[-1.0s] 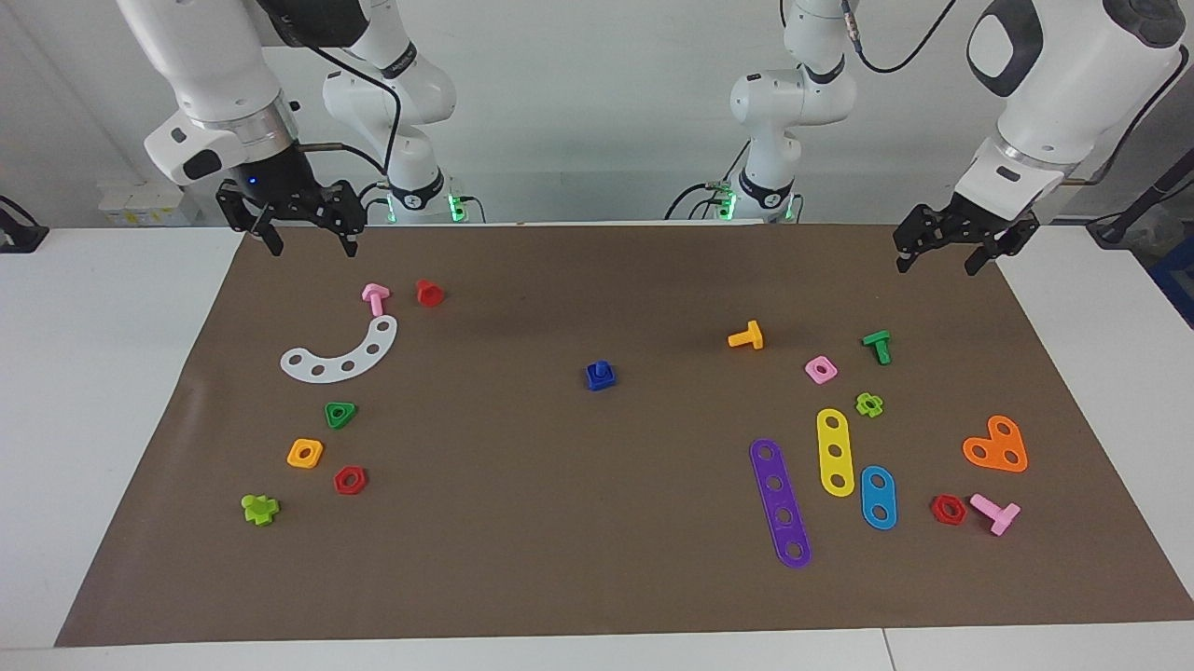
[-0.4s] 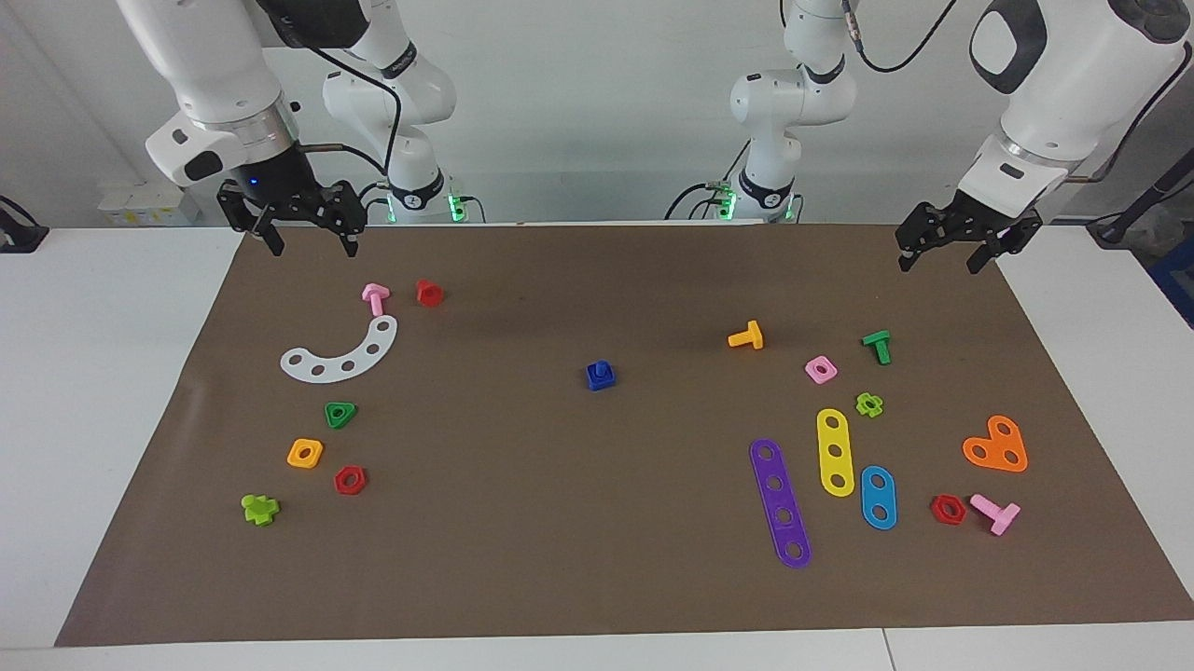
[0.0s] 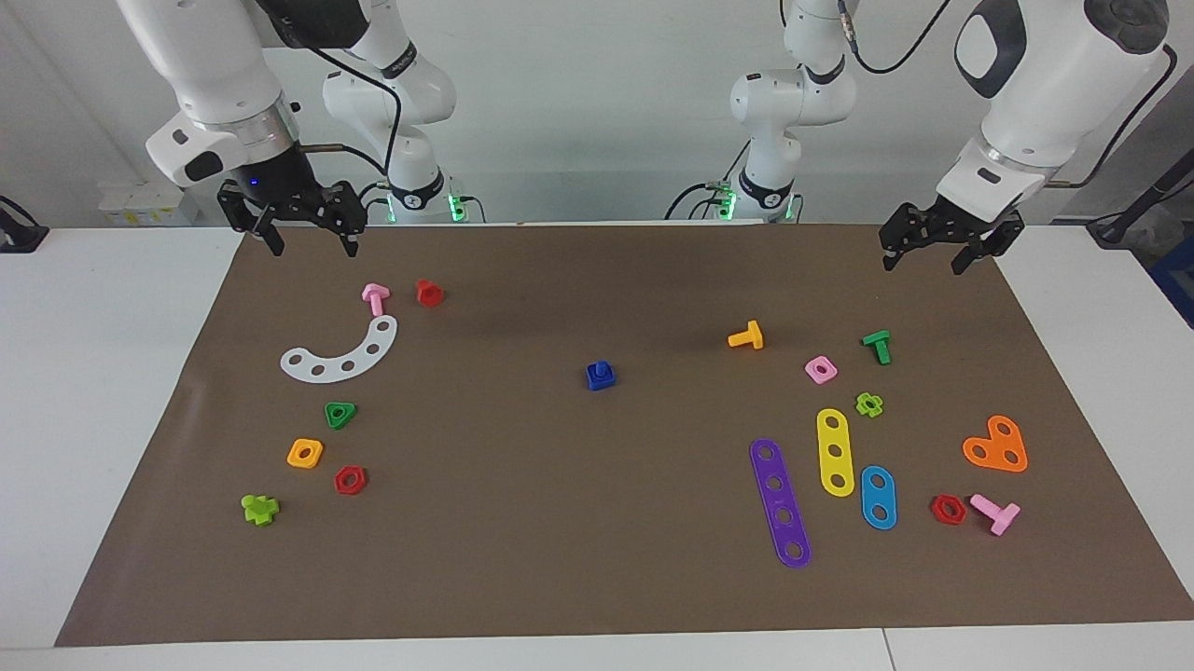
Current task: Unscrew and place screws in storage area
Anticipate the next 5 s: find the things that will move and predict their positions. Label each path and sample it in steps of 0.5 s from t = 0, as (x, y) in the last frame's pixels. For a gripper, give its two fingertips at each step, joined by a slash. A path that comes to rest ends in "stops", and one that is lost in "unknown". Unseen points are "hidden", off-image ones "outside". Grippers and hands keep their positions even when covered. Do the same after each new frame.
blue square nut: (599, 375) (599, 375) (599, 375) (599, 375) (599, 375) (600, 375) (612, 379) (647, 394) (732, 409) hidden (769, 404)
robot's left gripper: (893, 265)/(957, 268) (798, 285)/(856, 282) (656, 341)/(704, 330) (582, 377)/(625, 365) (580, 382)/(619, 370) (584, 381)/(614, 373) (589, 380)/(612, 374) (635, 398)/(659, 390) (732, 418)/(757, 419) (762, 403)/(787, 408) (756, 394)/(805, 405)
robot's right gripper: (281, 250)/(350, 251) (281, 250)/(350, 251) (281, 250)/(350, 251) (279, 250)/(347, 252) (279, 250)/(347, 252) (279, 250)/(347, 252) (279, 250)/(347, 252) (279, 250)/(348, 252) (340, 270)/(406, 271) (461, 309)/(520, 311) (549, 345)/(601, 347)

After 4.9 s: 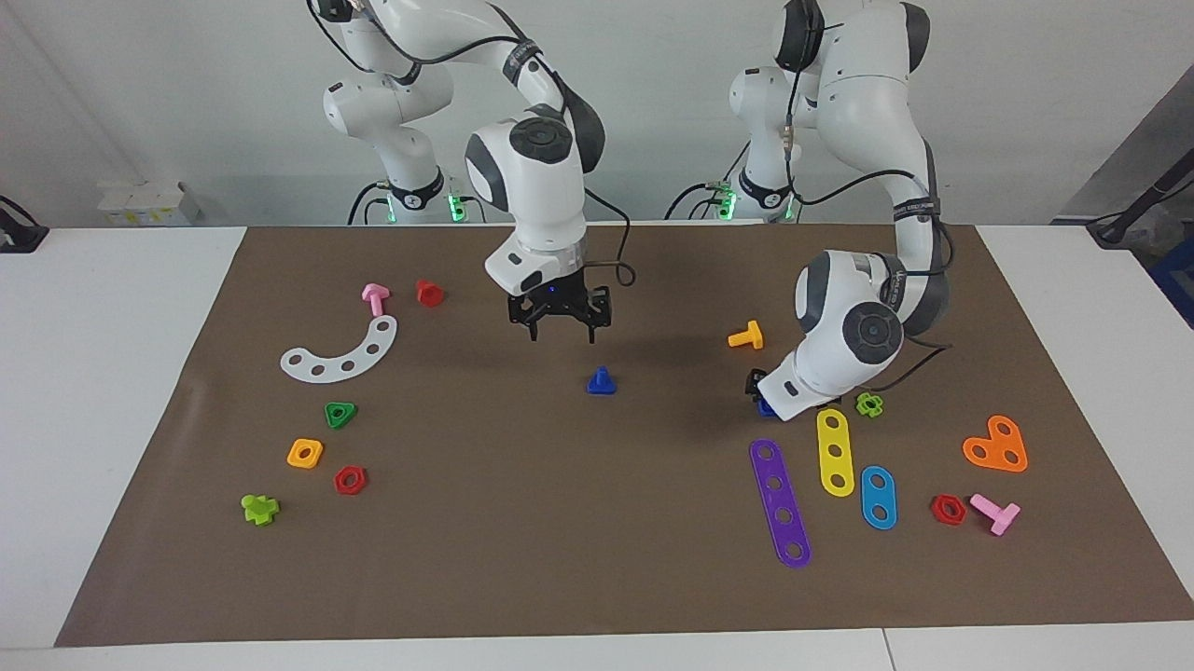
blue triangular-head screw: (601, 380) (601, 380) (601, 380) (600, 381) (585, 383) (485, 389) (409, 397) (396, 402) stops
robot's left gripper: (757, 397)/(795, 405) (799, 375)/(852, 382) (886, 318)/(945, 318) (920, 269)/(985, 270) (948, 268)/(1013, 267) (958, 279)/(1022, 277) (968, 268)/(1033, 267) (1014, 256)/(1080, 259) (975, 260)/(1040, 261) (949, 259)/(1018, 263) (948, 258)/(1018, 261)
robot's right gripper: (537, 338)/(590, 340) (567, 358)/(616, 360) (582, 376)/(619, 378) (588, 379)/(611, 380) (586, 380)/(597, 381) (477, 381)/(488, 383) (391, 394)/(401, 395) (382, 400)/(394, 401) (359, 397)/(403, 403) (306, 319)/(367, 328) (272, 261)/(340, 269)

